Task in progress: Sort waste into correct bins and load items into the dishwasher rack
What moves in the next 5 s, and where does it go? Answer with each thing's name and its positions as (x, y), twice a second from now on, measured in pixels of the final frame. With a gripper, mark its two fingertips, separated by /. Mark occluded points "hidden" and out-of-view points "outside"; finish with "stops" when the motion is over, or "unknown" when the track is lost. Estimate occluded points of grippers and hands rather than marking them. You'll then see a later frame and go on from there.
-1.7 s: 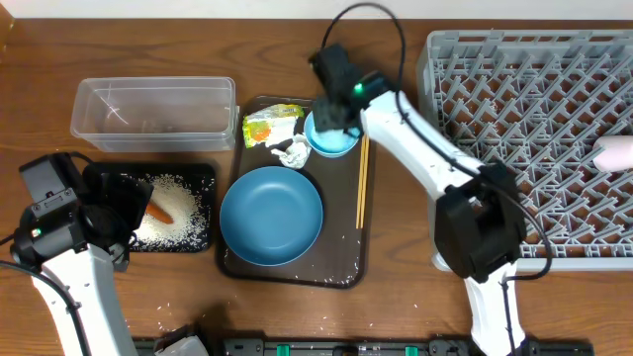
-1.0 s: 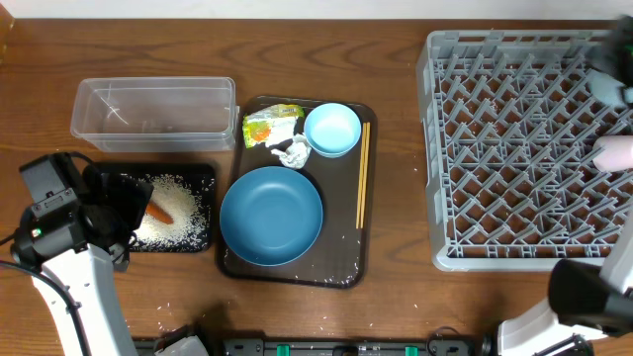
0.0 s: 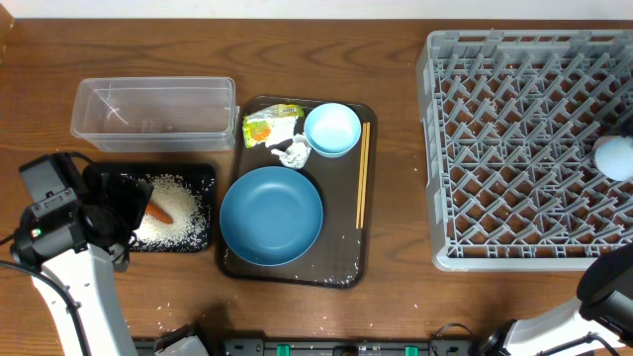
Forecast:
light blue cup: (615, 158) (608, 169) (601, 177) stops
small light blue bowl: (332, 130) (332, 130) (332, 130) hidden hidden (359, 135) (450, 96) (540, 56) (553, 70) (557, 78) (568, 88)
robot's right gripper: (629, 132)/outside (625, 132)/outside (503, 91)/(536, 106) (314, 121)/(357, 108) (318, 150)/(342, 139) (332, 142)/(332, 142) (427, 30)/(427, 30) (546, 41)/(546, 41) (556, 62)/(556, 62) (564, 65)/(564, 65) (580, 79)/(581, 81)

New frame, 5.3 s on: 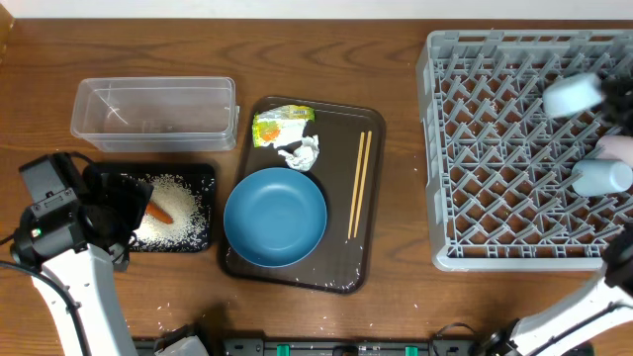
small light blue bowl: (573, 95) (574, 118) stops
dark blue plate: (275, 217) (275, 217) (275, 217) (275, 217) (275, 217) (281, 217) (310, 183) (358, 95) (453, 61) (502, 57) (514, 63)
robot's right gripper: (610, 81)/(616, 102) outside (393, 123)/(428, 116) (281, 253)/(308, 212) (263, 279)/(283, 237) (264, 277)/(271, 262) (256, 255)/(256, 255) (289, 127)/(289, 127) (481, 47)/(481, 47) (504, 52)/(504, 52) (529, 55)/(529, 57)

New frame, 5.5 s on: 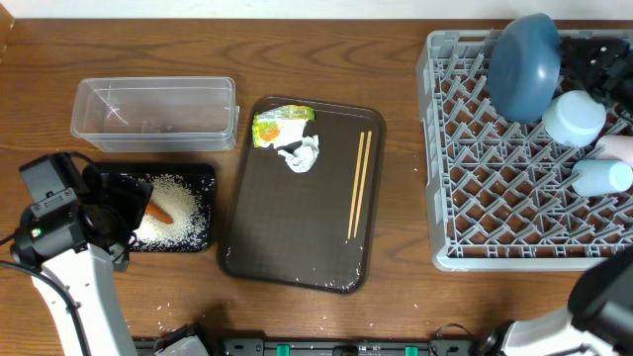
dark blue plate: (525, 68) (545, 75) (543, 89) stops
wooden chopstick: (356, 185) (356, 185) (356, 185) (356, 185) (356, 185) (356, 185) (356, 185) (355, 186) (369, 164) (446, 75) (447, 115)
robot's right gripper: (567, 41)/(574, 57) (574, 52)/(599, 71) (517, 68)/(551, 80) (404, 112)/(446, 109) (331, 162)/(370, 157) (334, 179)/(359, 179) (335, 176)/(359, 177) (339, 179)/(353, 180) (353, 154)/(353, 154) (469, 68)/(469, 68) (446, 98)/(476, 98)

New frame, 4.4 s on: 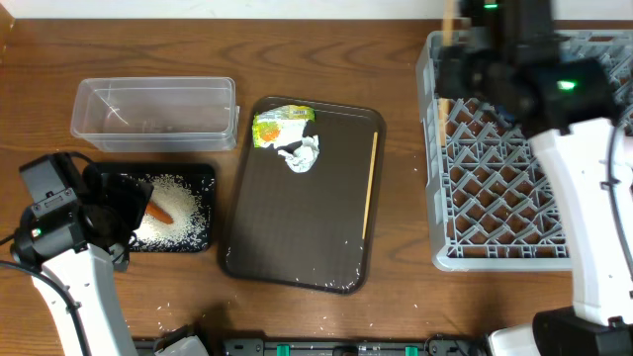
wooden chopstick: (446, 67) (447, 107) (447, 129) stops
wooden chopstick: (370, 185) (370, 185) (370, 185) (370, 185) (370, 185) (369, 185) (367, 185) (366, 185) (364, 186) (355, 187) (375, 133)
robot's right gripper: (453, 65)/(453, 65) (451, 97)/(472, 96) (421, 101)/(454, 100) (349, 146)/(382, 146) (348, 173)/(378, 176) (347, 176)/(374, 178) (343, 154)/(371, 157) (344, 163)/(371, 164) (343, 167)/(370, 169) (349, 174)/(354, 174) (353, 146)/(353, 146)

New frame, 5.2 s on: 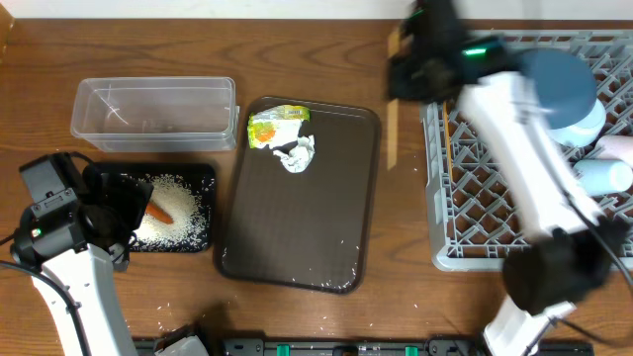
wooden chopstick: (393, 97) (419, 113) (446, 130) stops
robot's right gripper: (398, 82)/(398, 82) (468, 72)/(468, 72) (440, 96)/(480, 96) (372, 92)/(412, 86) (277, 152)/(319, 138) (266, 174)/(307, 160) (264, 174)/(294, 167) (283, 172)/(285, 172) (290, 167)/(320, 164) (315, 162)/(315, 162) (316, 162)/(316, 162)

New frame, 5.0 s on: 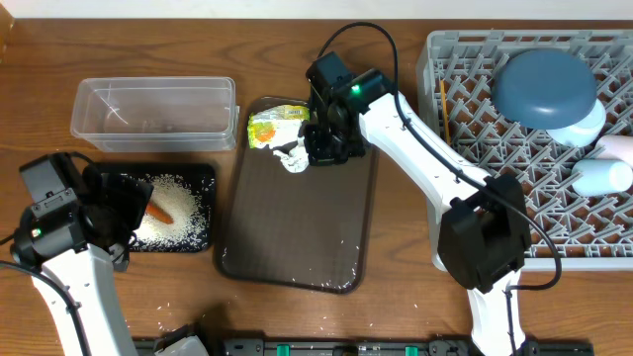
robot's left gripper: (124, 242)/(143, 192) (124, 242)/(143, 192) (124, 242)/(143, 192) (124, 242)/(143, 192) (124, 242)/(143, 192) (124, 242)/(143, 192) (124, 241)/(143, 191) (158, 243)/(169, 191) (243, 218)/(274, 186) (231, 205)/(283, 190) (238, 180)/(288, 168)
robot's right gripper: (316, 162)/(316, 162) (302, 161)/(328, 159) (281, 149)/(325, 142) (295, 146)/(341, 143) (458, 103)/(510, 127) (483, 114)/(537, 139) stops

